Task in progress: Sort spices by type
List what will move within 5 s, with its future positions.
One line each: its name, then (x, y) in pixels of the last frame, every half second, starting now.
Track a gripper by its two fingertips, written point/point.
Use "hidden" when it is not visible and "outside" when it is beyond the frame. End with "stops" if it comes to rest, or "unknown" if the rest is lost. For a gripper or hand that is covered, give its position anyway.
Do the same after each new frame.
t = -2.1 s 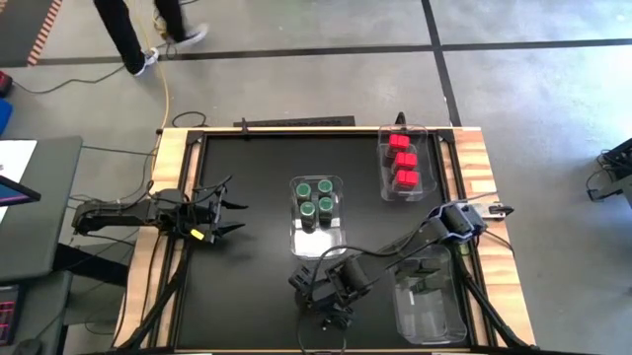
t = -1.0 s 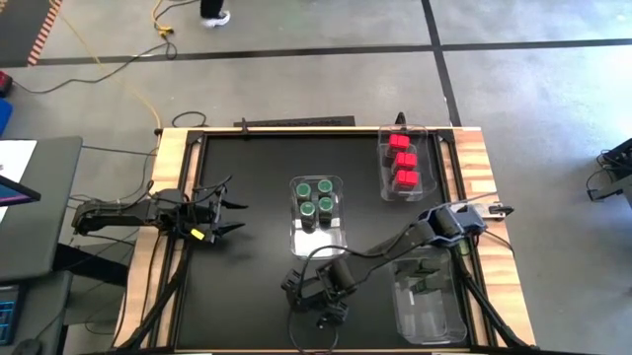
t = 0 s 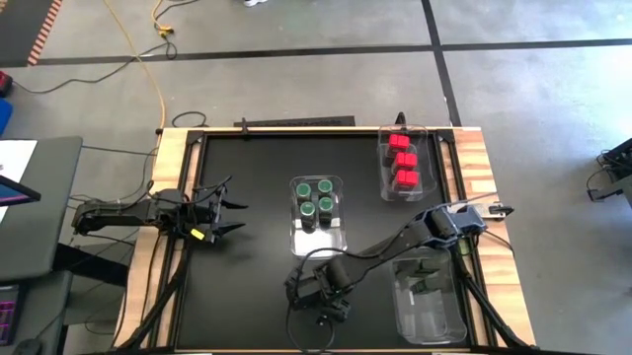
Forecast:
robot's right gripper: (312, 309)/(303, 303) (346, 298)/(340, 286) (414, 288)/(413, 275) (424, 299)/(424, 287) (411, 292)/(411, 280) (413, 288)/(412, 277) (411, 292)/(410, 279) (411, 292)/(410, 279) (412, 294)/(409, 277) (416, 293)/(411, 274) (406, 268)/(401, 250)

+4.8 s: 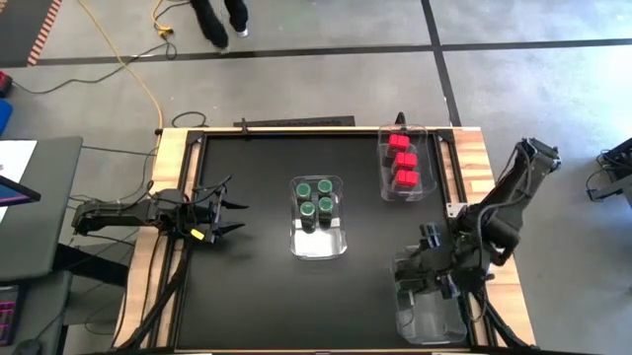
robot's right gripper: (416, 279)/(410, 260) (392, 258)/(386, 240) (395, 229)/(390, 213) (401, 210)/(398, 195) (397, 221)/(394, 206) (397, 223)/(393, 208) (392, 226)/(390, 212) stops

